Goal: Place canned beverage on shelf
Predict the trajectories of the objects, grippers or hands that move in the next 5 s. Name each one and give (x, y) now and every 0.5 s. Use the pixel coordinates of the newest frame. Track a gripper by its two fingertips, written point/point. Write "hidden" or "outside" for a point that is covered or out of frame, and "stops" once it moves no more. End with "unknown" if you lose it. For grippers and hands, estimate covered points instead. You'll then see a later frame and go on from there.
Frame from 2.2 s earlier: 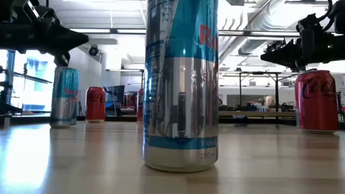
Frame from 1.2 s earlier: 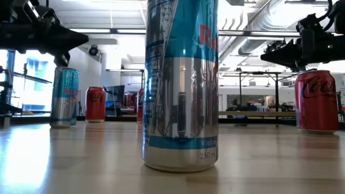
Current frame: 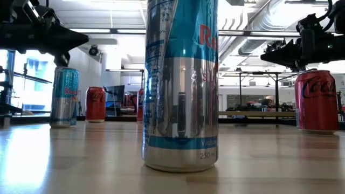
robot's left gripper: (88, 39)/(88, 38) (88, 39)/(88, 38) (88, 38)/(88, 38) (83, 28)/(83, 28) outside (136, 4)/(135, 2) (170, 2)/(170, 1) (188, 12)/outside (184, 34)/(189, 18) (186, 63)/(194, 57) (186, 68)/(194, 61)

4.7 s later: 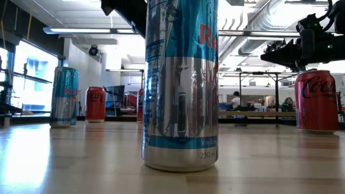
robot's left gripper: (186, 67)/(194, 61) (186, 68)/(193, 62) (199, 45)/(205, 35) (207, 40)/(213, 33) (206, 59)/(212, 56) (194, 70)/(200, 67) (196, 73)/(202, 70) (198, 69)/(206, 66) (198, 58)/(204, 55) (207, 52)/(207, 51) (190, 63)/(190, 63)

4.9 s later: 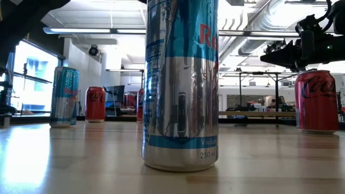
robot's left gripper: (191, 62)/(191, 62) (189, 64)/(189, 64) (190, 71)/(190, 71) (197, 71)/(197, 71) (204, 62)/(204, 62) (222, 54)/(222, 54) (197, 41)/(197, 41) (164, 32)/(164, 32) (159, 30)/(159, 30) (158, 32)/(158, 32) (148, 36)/(148, 36)

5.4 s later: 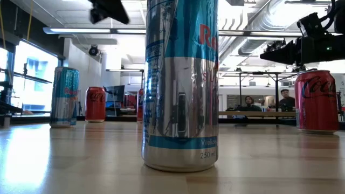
blue and silver Red Bull can: (65, 97) (65, 97) (65, 97) (65, 97) (83, 88) (106, 78) (120, 71) hidden hidden hidden hidden
robot's left gripper: (126, 23)/(126, 23) (80, 32)/(83, 30) (68, 55)/(81, 51) (56, 69)/(70, 70) (58, 77)/(68, 79) (78, 71)/(85, 68) (136, 57)/(142, 51) (166, 69)/(169, 65) (170, 80)/(172, 76) (173, 82)/(175, 77) (172, 82)/(174, 77)

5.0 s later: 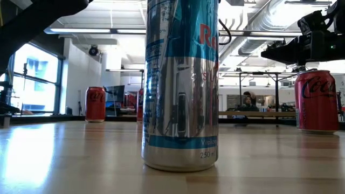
robot's left gripper: (172, 82)/(174, 77) (172, 81)/(173, 76) (173, 71)/(175, 67) (183, 37)/(183, 37) (178, 37)/(178, 37) (155, 52)/(155, 52) (156, 53)/(156, 53) (152, 54)/(152, 54) stops
robot's right gripper: (262, 55)/(262, 55) (262, 55)/(262, 55) (262, 55)/(262, 55) (263, 55)/(263, 55) (269, 47)/(269, 47) (252, 48)/(251, 50) (231, 49)/(229, 56) (213, 51)/(209, 60) (203, 52)/(199, 59) (215, 69)/(214, 69) (209, 72)/(209, 72)

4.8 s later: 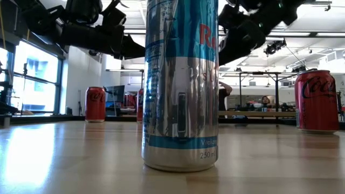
blue and silver Red Bull can: hidden hidden hidden hidden hidden hidden hidden (225, 78) (222, 93) stops
robot's right gripper: (209, 68)/(209, 68) (207, 64)/(206, 65) (195, 48)/(192, 57) (175, 62)/(174, 69) (173, 76)/(174, 80) (173, 69)/(172, 74) (212, 43)/(213, 46) (220, 71)/(222, 72) (216, 82)/(218, 84) (216, 82)/(219, 84) (220, 67)/(223, 69)

